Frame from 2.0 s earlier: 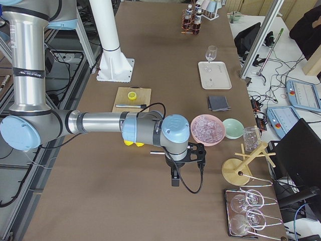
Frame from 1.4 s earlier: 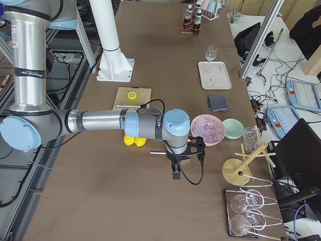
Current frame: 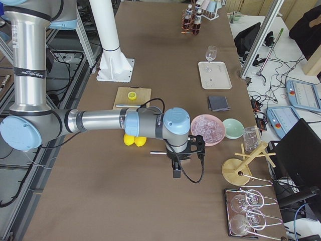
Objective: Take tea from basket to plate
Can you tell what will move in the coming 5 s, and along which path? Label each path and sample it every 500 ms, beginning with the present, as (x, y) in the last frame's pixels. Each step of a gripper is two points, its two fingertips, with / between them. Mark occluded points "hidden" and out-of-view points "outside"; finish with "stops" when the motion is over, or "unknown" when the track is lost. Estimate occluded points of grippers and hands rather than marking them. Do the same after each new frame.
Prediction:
robot's right gripper: (175, 156)/(176, 175) (176, 155)/(177, 174) (175, 153)/(177, 171) (175, 151)/(177, 168) (175, 149)/(178, 166) (175, 148)/(177, 166) (176, 147)/(179, 165) (179, 143)/(182, 160) (179, 141)/(182, 158) (177, 142)/(180, 159) (178, 137)/(181, 154)

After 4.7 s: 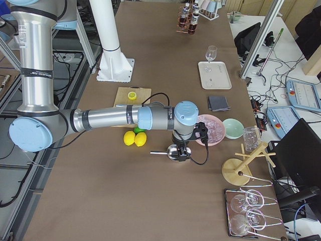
tea bottle with white cap: (193, 22) (193, 27) (192, 32) (188, 41) (184, 48) (181, 54) (179, 59) (179, 60) stops
copper wire basket: (187, 21) (187, 25) (186, 30) (181, 38) (176, 46) (174, 51) (171, 56) (171, 57) stops
tea bottle with white cap: (184, 16) (184, 20) (182, 24) (177, 33) (172, 40) (169, 46) (167, 51) (167, 52) stops
tea bottle with white cap: (194, 12) (194, 16) (194, 20) (189, 28) (184, 35) (181, 41) (179, 45) (178, 46) stops
robot's left gripper: outside outside outside/(191, 0) (187, 9)/(185, 10) (181, 16)/(179, 17) (177, 24)/(174, 24) (177, 27)/(174, 28) (175, 33)/(172, 33) (174, 32)/(171, 32) (173, 30)/(170, 30) (172, 30)/(170, 30)
robot's right gripper: (177, 141)/(180, 158) (178, 131)/(183, 147) (187, 114)/(192, 129) (189, 103)/(194, 116) (187, 91)/(195, 102) (180, 73)/(190, 82) (181, 64)/(191, 71) (185, 54)/(195, 60) (184, 50)/(195, 56) (178, 47)/(188, 53) (174, 46)/(184, 52)

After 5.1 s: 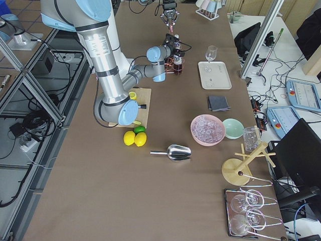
tea bottle with white cap: (178, 62) (178, 62) (178, 62) (178, 62) (178, 62) (179, 59) (180, 56) (182, 52) (185, 51) (190, 51) (198, 56)
robot's right gripper: (173, 47)/(183, 52) (172, 47)/(182, 52) (173, 48)/(182, 52) (176, 48)/(182, 51) (177, 49)/(182, 51) (178, 48)/(181, 49) (179, 44)/(182, 45) (184, 38)/(188, 40) (184, 32)/(188, 34) (188, 32)/(192, 34) (203, 41)/(206, 43)

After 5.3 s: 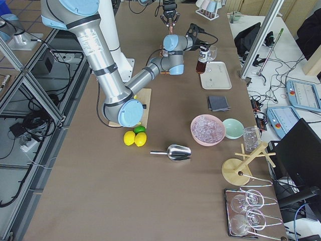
tea bottle with white cap: (203, 60) (211, 63) (219, 66) (219, 68) (218, 71) stops
copper wire basket: (171, 59) (174, 55) (177, 51) (181, 41) (186, 31) (191, 22) (194, 20) (194, 21) stops
tea bottle with white cap: (167, 55) (169, 50) (172, 45) (176, 36) (181, 25) (187, 17) (190, 15) (190, 16) stops
tea bottle with white cap: (176, 48) (179, 44) (181, 40) (186, 31) (191, 22) (196, 14) (199, 11) (199, 13) stops
robot's left gripper: (172, 30)/(169, 31) (175, 27)/(172, 27) (179, 21)/(176, 21) (186, 9)/(183, 10) outside outside outside outside outside stops
robot's right gripper: (212, 48)/(216, 51) (220, 51)/(224, 53) (225, 51)/(228, 54) (224, 58)/(227, 60) (222, 58)/(225, 61) (219, 56)/(226, 62) (216, 51)/(224, 58) (216, 66)/(224, 73) (217, 91)/(224, 100) (204, 110)/(210, 122) (190, 134)/(195, 148)

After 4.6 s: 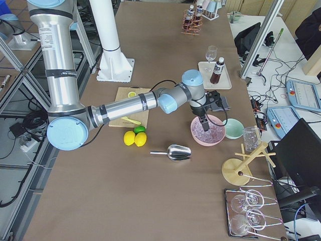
robot's right gripper: (202, 116)/(207, 129) (187, 135)/(191, 150) (180, 139)/(181, 155) (179, 148)/(177, 165) (176, 156)/(172, 174) (176, 151)/(175, 168) (175, 150)/(174, 167) (175, 151)/(173, 168) (176, 151)/(175, 168) stops

